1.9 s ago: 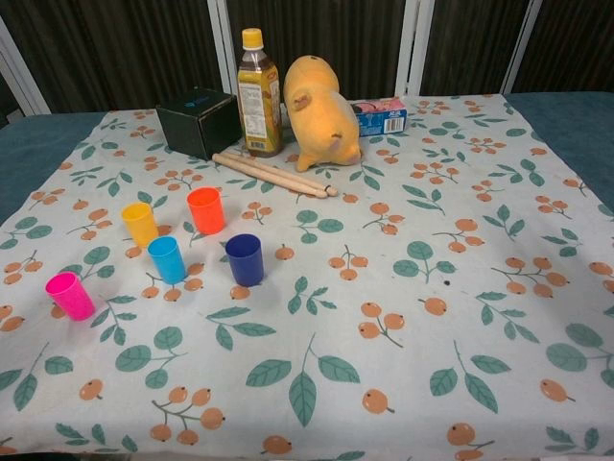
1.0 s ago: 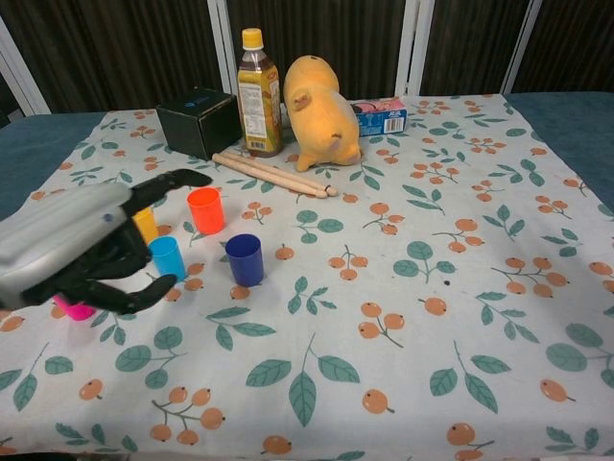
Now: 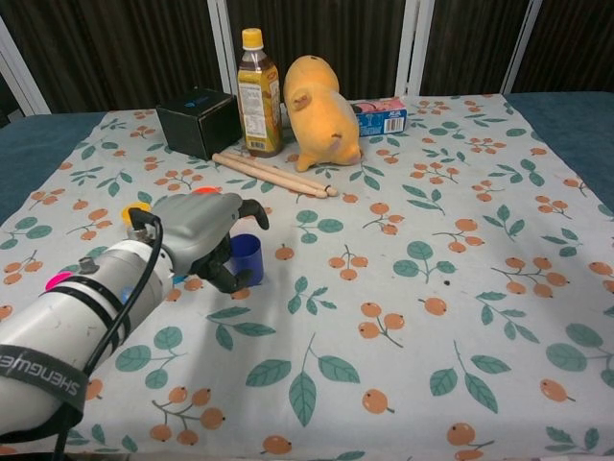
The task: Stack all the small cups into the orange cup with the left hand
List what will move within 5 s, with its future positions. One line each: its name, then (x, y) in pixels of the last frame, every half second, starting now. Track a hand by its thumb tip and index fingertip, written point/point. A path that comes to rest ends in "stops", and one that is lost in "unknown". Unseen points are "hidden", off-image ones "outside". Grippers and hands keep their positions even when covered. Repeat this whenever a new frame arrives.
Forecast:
dark blue cup: (245, 260) (242, 259) (243, 243) (209, 164) (198, 170) (203, 198) (206, 208) stops
yellow cup: (140, 225) (140, 225) hidden (140, 225) (140, 225) (140, 225) (140, 225) (140, 225) (140, 225) (140, 223) (163, 179)
left robot hand: (250, 274)/(266, 227) (245, 272)/(256, 242) (245, 254)/(258, 226) (213, 174)/(221, 144) (203, 179)/(210, 152) (206, 193)/(211, 144) (172, 197)/(182, 134) (134, 219)/(150, 163) (135, 232)/(148, 197) (135, 231)/(146, 202) (158, 189)/(165, 158)

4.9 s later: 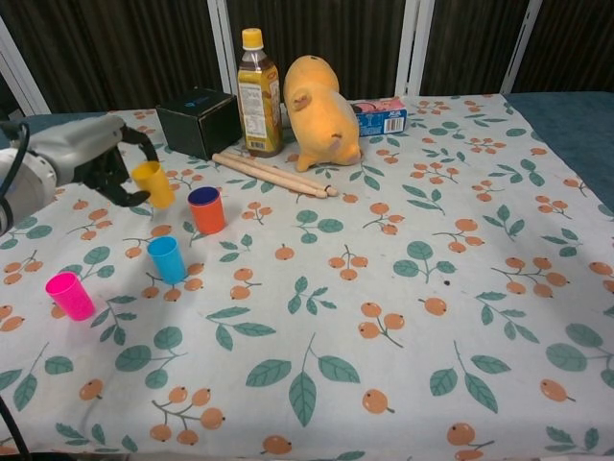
yellow cup: (153, 184) (202, 159) (205, 186) (206, 207) stops
light blue cup: (167, 259) (167, 259) (167, 259) (167, 259) (167, 259) (167, 259) (167, 259) (168, 258) (169, 230) (194, 170) (203, 171)
left robot hand: (148, 194)/(156, 163) (200, 170)/(201, 137) (202, 188)/(204, 143) (204, 203)/(210, 145) (162, 255)/(189, 180) (144, 278)/(169, 226) (152, 278)/(169, 236) (160, 273)/(172, 236) (162, 246)/(169, 209) (188, 185)/(187, 146) (198, 186)/(193, 146)

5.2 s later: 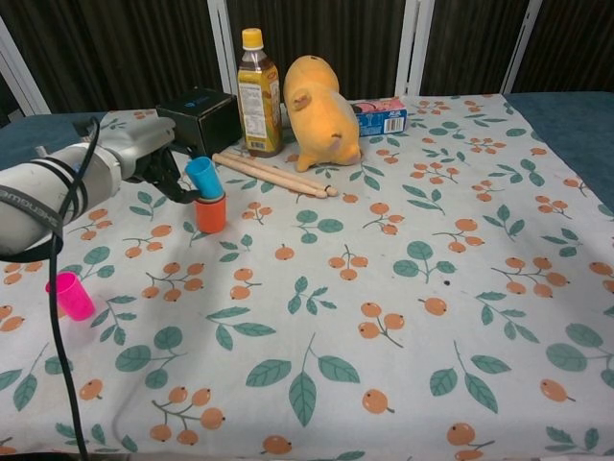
light blue cup: (204, 179) (208, 204) stops
pink cup: (70, 296) (70, 296) (70, 296) (70, 296) (70, 296) (71, 296) (72, 294) (76, 276) (159, 168) (192, 168) (197, 185)
left robot hand: (200, 194)/(194, 154) (195, 200)/(195, 150) (171, 213)/(176, 136) (66, 282)/(103, 194) (58, 312)/(95, 250) (65, 315)/(93, 274) (72, 310)/(92, 284) (80, 289)/(94, 267) (165, 178)/(170, 158) (200, 177)/(192, 145) (203, 194)/(196, 160)

